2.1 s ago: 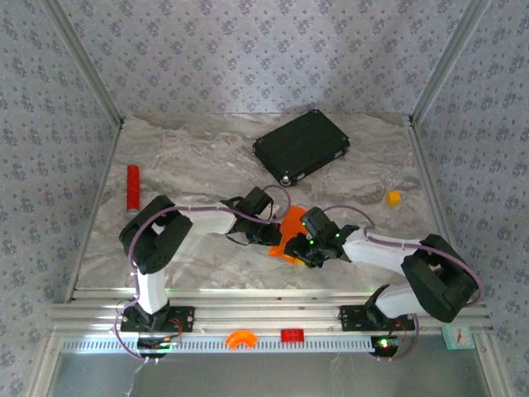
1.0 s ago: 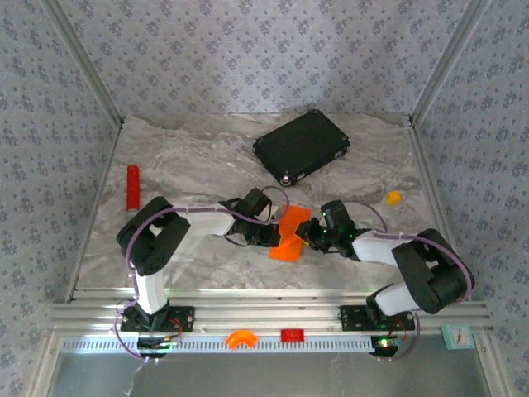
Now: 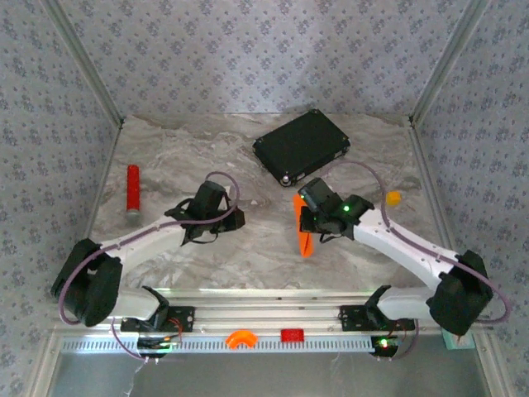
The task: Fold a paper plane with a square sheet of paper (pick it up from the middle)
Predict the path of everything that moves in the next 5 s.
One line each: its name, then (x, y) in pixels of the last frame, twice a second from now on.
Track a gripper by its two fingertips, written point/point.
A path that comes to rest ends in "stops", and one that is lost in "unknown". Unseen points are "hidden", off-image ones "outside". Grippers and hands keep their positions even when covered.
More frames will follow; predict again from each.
orange paper sheet: (303, 225) (318, 229) (282, 237) (283, 240) (283, 240) (283, 240) (281, 239) (278, 236) (275, 233) (272, 230) (268, 228)
robot's left gripper: (240, 219)/(243, 219) (220, 218)/(224, 217) (207, 219)/(211, 217) (219, 226)/(224, 224) (248, 231)/(252, 229) (257, 233)/(261, 231) (260, 237)/(266, 234) (262, 239)/(269, 236) (268, 239)/(271, 238) (264, 231)/(265, 230) (257, 230)/(258, 230)
robot's right gripper: (309, 221)/(310, 221) (317, 225)/(318, 225) (268, 239)/(275, 237) (284, 229)/(294, 232) (299, 233)/(301, 234) (293, 237)/(294, 237) (291, 240)/(292, 241) (291, 240)/(292, 240) (290, 240)/(291, 240) (286, 238)/(292, 241) (272, 247)/(283, 241)

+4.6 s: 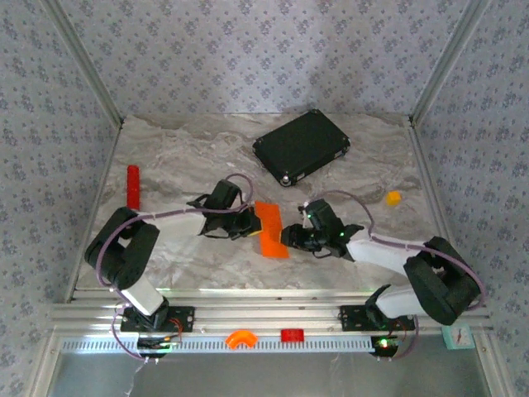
orange paper sheet: (271, 229) (268, 228) (264, 227) (264, 226) (263, 226) (262, 226) (264, 225) (265, 229) (265, 233) (263, 236) (262, 237)
robot's left gripper: (261, 229)/(262, 229) (257, 229)/(258, 229) (257, 229)/(257, 228) (257, 228)/(258, 228) (257, 228)/(258, 228) (255, 229)/(258, 227) (239, 225)/(248, 220) (237, 224)/(247, 219) (248, 222)/(249, 221) (258, 220)/(259, 220) (259, 227)/(259, 226)
robot's right gripper: (282, 238)/(290, 240) (271, 247)/(282, 240) (260, 258)/(271, 244) (260, 252)/(267, 242) (263, 248)/(265, 245) (264, 245)/(264, 245) (268, 238)/(268, 238) (267, 242)/(267, 242) (263, 248)/(264, 248) (257, 249)/(257, 249) (260, 245)/(260, 245)

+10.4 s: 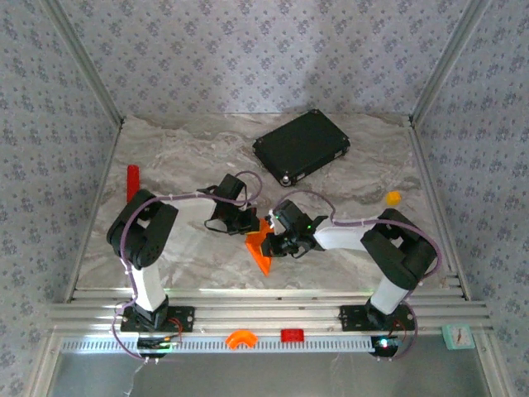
robot's left gripper: (258, 231)/(259, 231) (258, 231)/(259, 231) (258, 230)/(258, 230) (253, 217)/(254, 217) (260, 238)/(260, 238) (254, 247)/(255, 247) (258, 242)/(259, 242) (256, 249)/(256, 248) stops
robot's right gripper: (263, 252)/(263, 252) (264, 254)/(264, 254) (262, 253)/(262, 253) (264, 249)/(264, 249) (264, 249)/(264, 249) (263, 249)/(263, 249) (263, 249)/(263, 249) (262, 242)/(269, 242) (260, 244)/(269, 244) (262, 248)/(271, 249) (260, 260)/(260, 260)

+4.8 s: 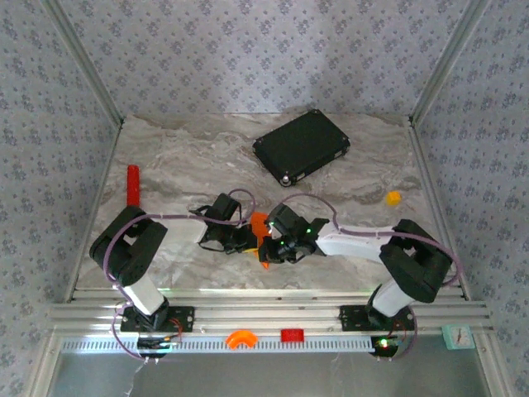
robot's right gripper: (260, 259)/(261, 259) (263, 267)/(263, 267) (258, 259)/(259, 259) (260, 264)/(262, 264) (270, 266)/(272, 267) (260, 254)/(262, 254) (265, 263)/(267, 264) (258, 252)/(260, 253) (261, 253)/(263, 253) stops

